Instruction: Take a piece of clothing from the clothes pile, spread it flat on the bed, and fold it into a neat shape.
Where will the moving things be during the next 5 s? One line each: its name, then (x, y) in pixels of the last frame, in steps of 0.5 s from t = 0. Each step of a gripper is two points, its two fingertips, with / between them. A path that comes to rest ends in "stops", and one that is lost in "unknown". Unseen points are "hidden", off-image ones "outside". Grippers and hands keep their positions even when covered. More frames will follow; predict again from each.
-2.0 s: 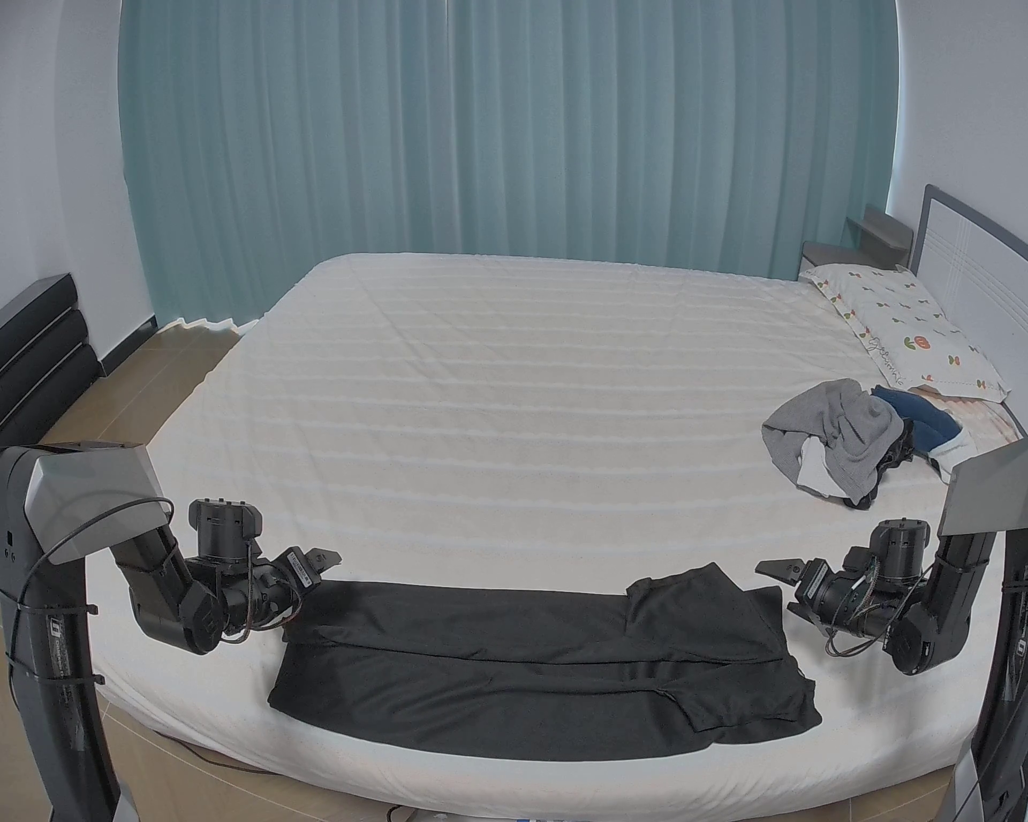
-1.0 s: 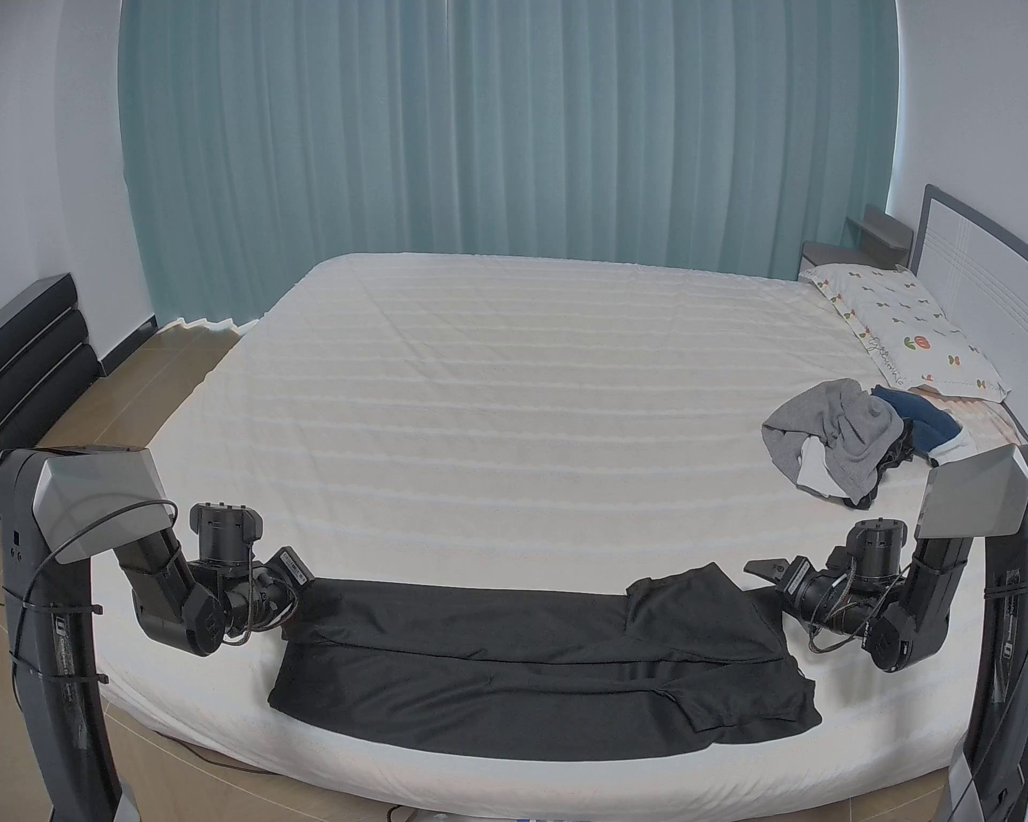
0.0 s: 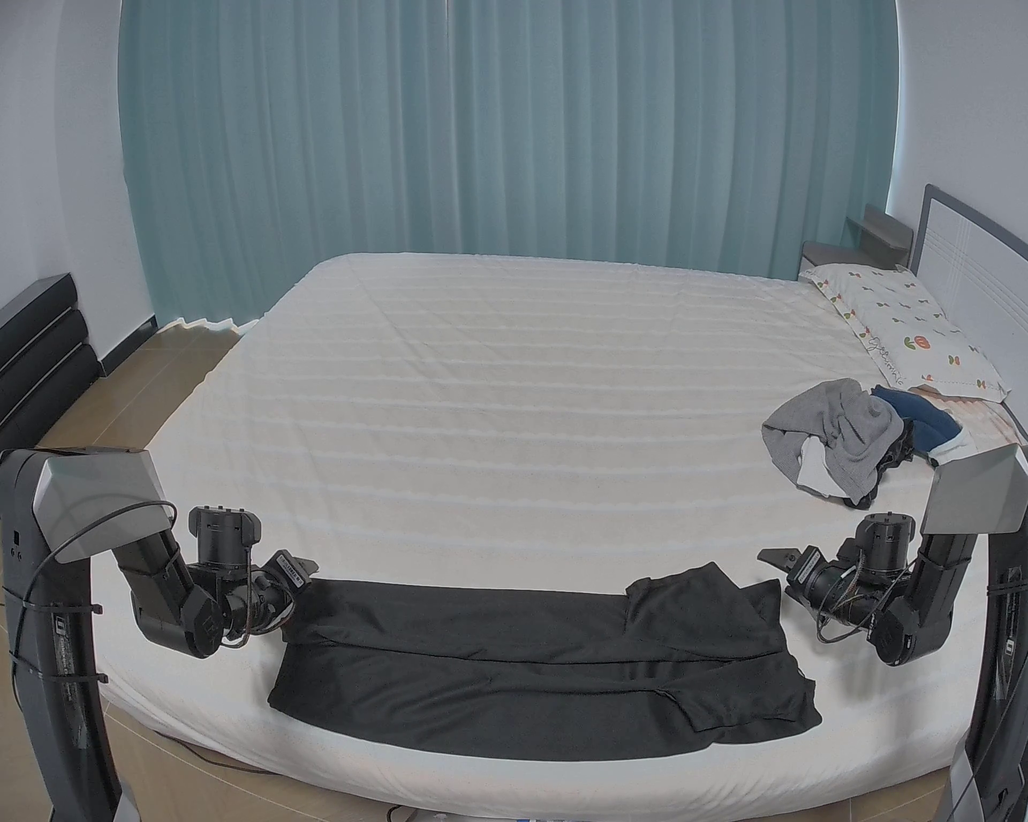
black shirt: (549, 668) (549, 668) (549, 668) (549, 668) (548, 670) (546, 670) (546, 670) (546, 668) (545, 636) stops
robot's left gripper: (281, 599)/(317, 562) (270, 601)/(312, 555) (271, 603)/(312, 558) (271, 605)/(313, 560) (271, 606)/(313, 561) (271, 606)/(313, 561) (271, 608)/(312, 562) (274, 616)/(317, 571) (275, 636)/(325, 601) (283, 668)/(339, 640) (273, 665)/(330, 637)
robot's right gripper: (764, 545)/(792, 584) (754, 540)/(786, 579) (714, 566)/(758, 590) (741, 596)/(744, 597) (761, 605)/(764, 606) (766, 629)/(769, 630) (756, 630)/(786, 643) (771, 584)/(800, 629) (770, 588)/(799, 633) stops

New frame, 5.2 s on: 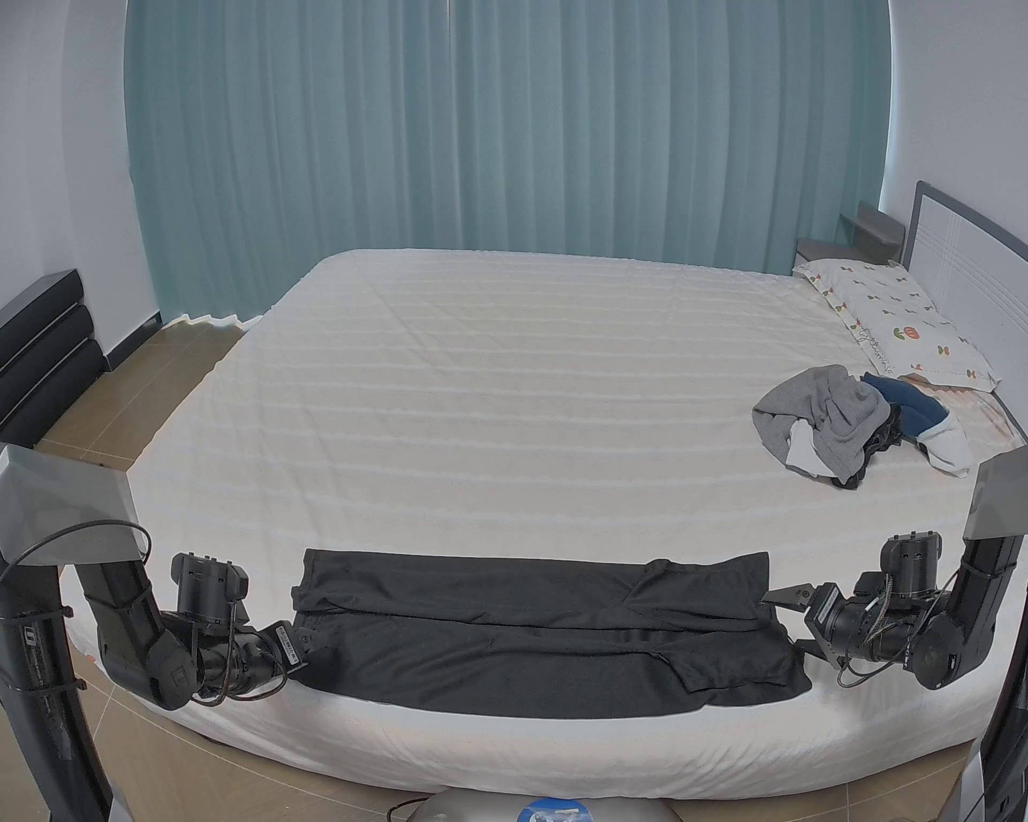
black shirt: (545, 634) (545, 634) (545, 634) (542, 625) (538, 613) stops
robot's left gripper: (280, 664)/(323, 643) (287, 658)/(290, 656) (266, 664)/(305, 649) (261, 654)/(318, 631) (261, 644)/(318, 619) (260, 643)/(317, 618) (259, 644)/(316, 619) (260, 643)/(316, 618) (261, 640)/(316, 613) (261, 637)/(315, 608) (264, 607)/(313, 569)
robot's right gripper: (768, 592)/(799, 636) (767, 596)/(800, 639) (757, 607)/(795, 646) (718, 646)/(767, 677) (705, 626)/(749, 668) (705, 617)/(747, 659) (727, 645)/(730, 648) (724, 600)/(749, 628) (704, 595)/(744, 639) (712, 574)/(748, 618) (735, 557)/(765, 606)

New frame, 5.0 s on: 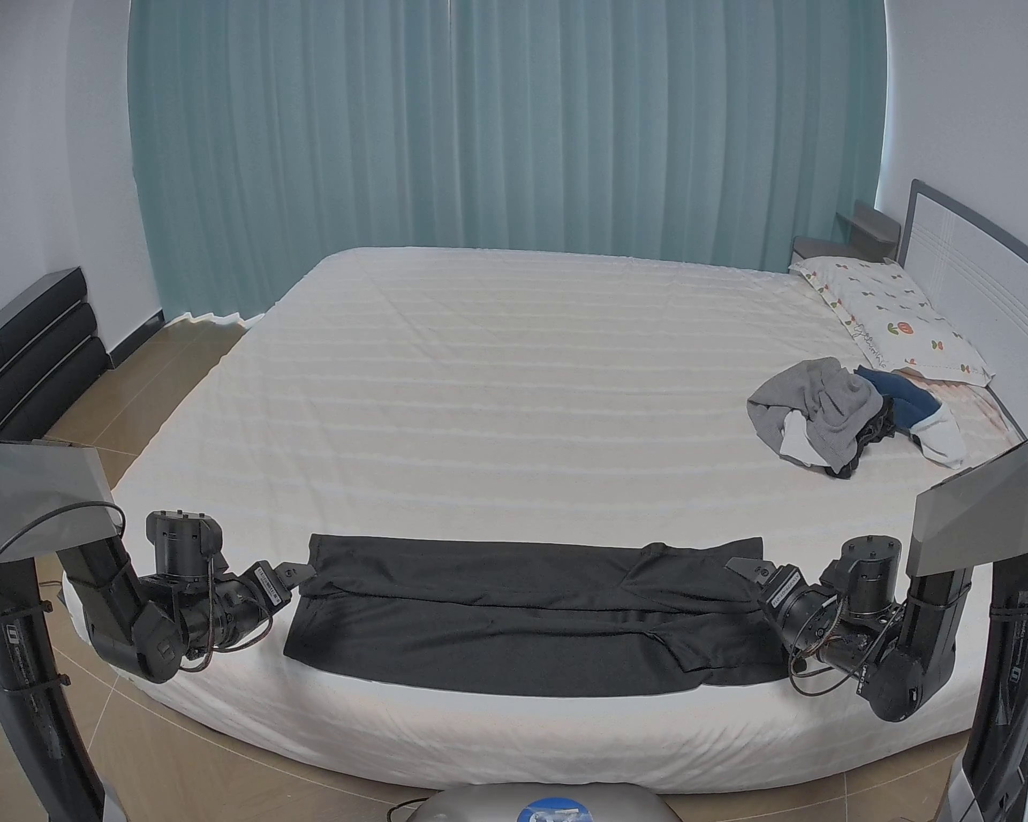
black shirt: (538, 616) (545, 641) (545, 642) (545, 642) (545, 642) (545, 642) (545, 642) (542, 641) (541, 633) (536, 621) (520, 622)
robot's left gripper: (264, 607)/(313, 569) (287, 615)/(338, 582) (299, 611)/(302, 610) (280, 621)/(313, 600) (281, 599)/(334, 572) (299, 611)/(356, 596) (317, 618)/(342, 613) (311, 599)/(316, 597) (309, 595)/(315, 594) (311, 581)/(316, 578) (336, 562)/(342, 560)
robot's right gripper: (735, 557)/(765, 606) (732, 561)/(763, 609) (731, 563)/(762, 611) (731, 565)/(762, 613) (735, 567)/(765, 616) (731, 571)/(762, 619) (726, 575)/(758, 622) (734, 573)/(765, 621) (763, 553)/(788, 603) (770, 549)/(793, 600) (778, 543)/(799, 594)

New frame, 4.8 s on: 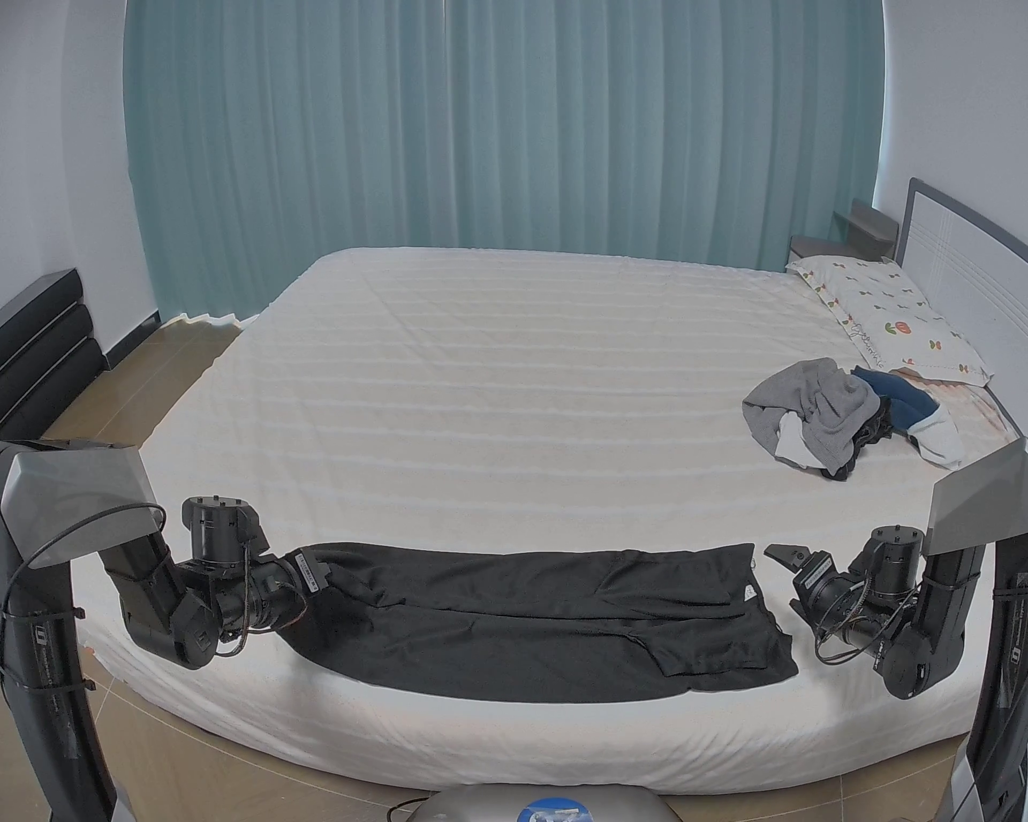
black shirt: (530, 620) (504, 625) (479, 631) (437, 636) (438, 636) (438, 636) (456, 629) (479, 621) (501, 613) (573, 612) (588, 618)
robot's left gripper: (326, 568)/(331, 565) (361, 563)/(367, 560) (433, 557)/(440, 555) (494, 569)/(501, 568) (477, 589)/(549, 573) (431, 614)/(506, 586) (368, 622)/(421, 576) (339, 621)/(383, 569) (329, 612)/(367, 558) (331, 618)/(370, 565) (332, 620)/(372, 568)
robot's right gripper: (776, 543)/(798, 594) (780, 546)/(801, 597) (776, 554)/(797, 605) (774, 556)/(795, 607) (774, 557)/(795, 608) (773, 558)/(795, 608) (749, 570)/(775, 618) (721, 589)/(754, 632) (693, 589)/(729, 628) (679, 609)/(720, 642) (699, 613)/(743, 642)

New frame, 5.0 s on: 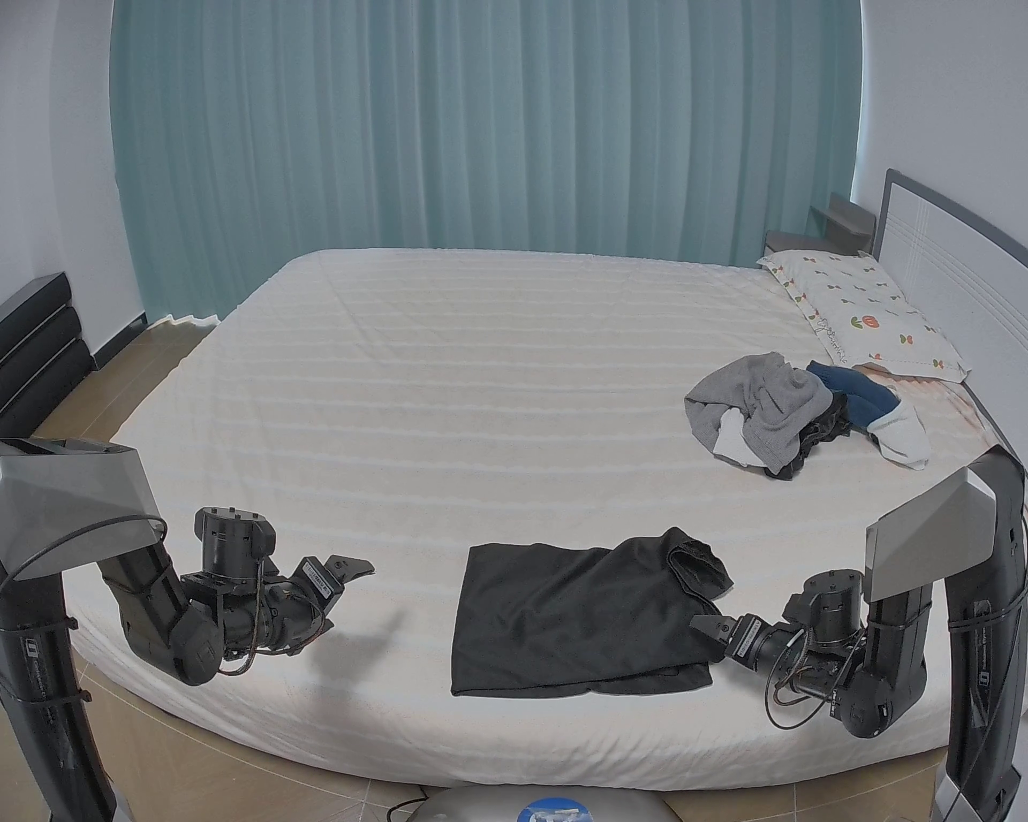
robot's right gripper: (699, 613)/(743, 642) (725, 643)/(727, 645) (727, 654)/(743, 662) (704, 574)/(749, 603) (652, 548)/(702, 578) (693, 541)/(696, 544) (717, 533)/(719, 535) (709, 535)/(747, 574) (717, 611)/(755, 636) (732, 658)/(734, 659) (742, 668)/(745, 669)

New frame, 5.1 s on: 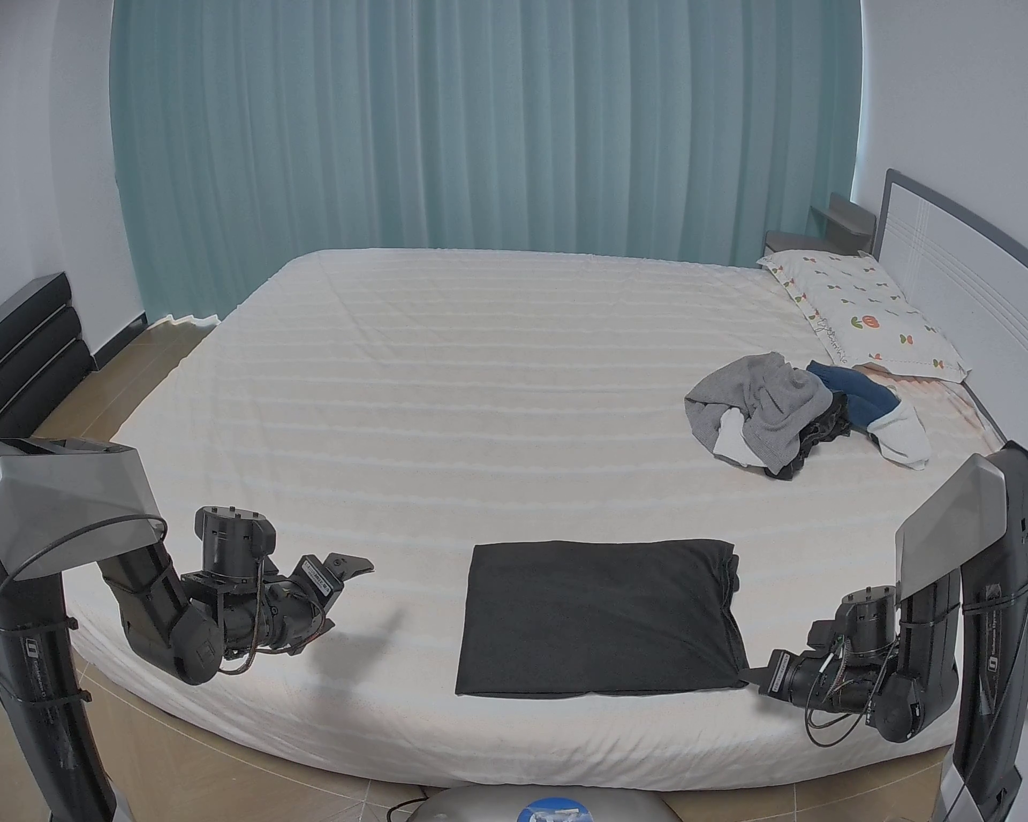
black shirt: (601, 618) (601, 618) (601, 618) (601, 618) (601, 618) (601, 618) (602, 618) (602, 620) (596, 620) (567, 621) (553, 626)
robot's left gripper: (333, 619)/(370, 565) (332, 619)/(370, 565) (332, 619)/(370, 565) (332, 619)/(370, 565) (331, 619)/(369, 565) (331, 619)/(369, 565) (331, 618)/(369, 565) (331, 618)/(369, 564) (344, 616)/(382, 561) (384, 625)/(435, 581) (395, 610)/(457, 585)
robot's right gripper: (742, 668)/(747, 670) (717, 602)/(761, 619) (695, 521)/(741, 545) (715, 530)/(718, 531) (718, 517)/(747, 538) (708, 514)/(746, 546) (733, 530)/(735, 532) (723, 523)/(759, 555) (772, 546)/(795, 601) (781, 561)/(800, 615) (777, 573)/(798, 625)

